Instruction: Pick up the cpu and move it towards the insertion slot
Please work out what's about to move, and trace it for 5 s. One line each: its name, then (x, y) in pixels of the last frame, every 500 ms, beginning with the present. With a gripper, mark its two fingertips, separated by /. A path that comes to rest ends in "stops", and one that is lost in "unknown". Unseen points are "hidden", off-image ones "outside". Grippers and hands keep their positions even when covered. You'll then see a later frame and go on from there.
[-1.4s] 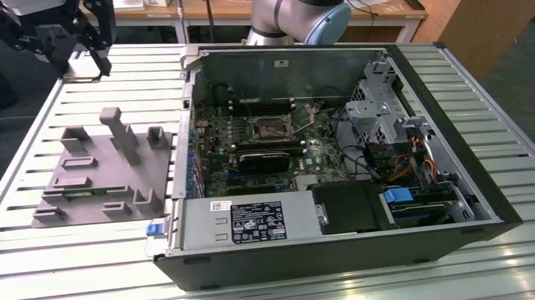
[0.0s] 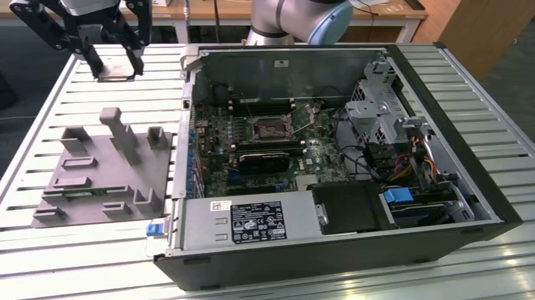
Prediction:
silver square CPU: (116, 68) (126, 68) (136, 68) (148, 68) (160, 67) (173, 67) (188, 67) (204, 67) (220, 67) (236, 66) (249, 65)
gripper: (139, 70)/(105, 72) (149, 70)/(115, 72) (158, 70)/(125, 72) (169, 69)/(136, 71) (182, 69)/(149, 71) (194, 69)/(161, 71) (208, 69)/(176, 71) (224, 68)/(192, 70) (240, 68)/(208, 70) (255, 68)/(224, 69) (271, 68)/(240, 69)

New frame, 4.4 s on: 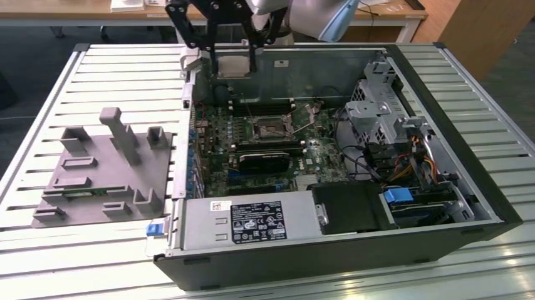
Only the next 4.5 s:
silver square CPU: (233, 67) (246, 65) (259, 64) (272, 63) (285, 61) (287, 57) (287, 53) (287, 48) stops
gripper: (252, 68)/(221, 69) (268, 68)/(237, 69) (283, 68)/(252, 69) (294, 66)/(265, 68) (301, 63)/(273, 65) (303, 59)/(276, 60) (302, 53)/(275, 54) (300, 49)/(274, 50) stops

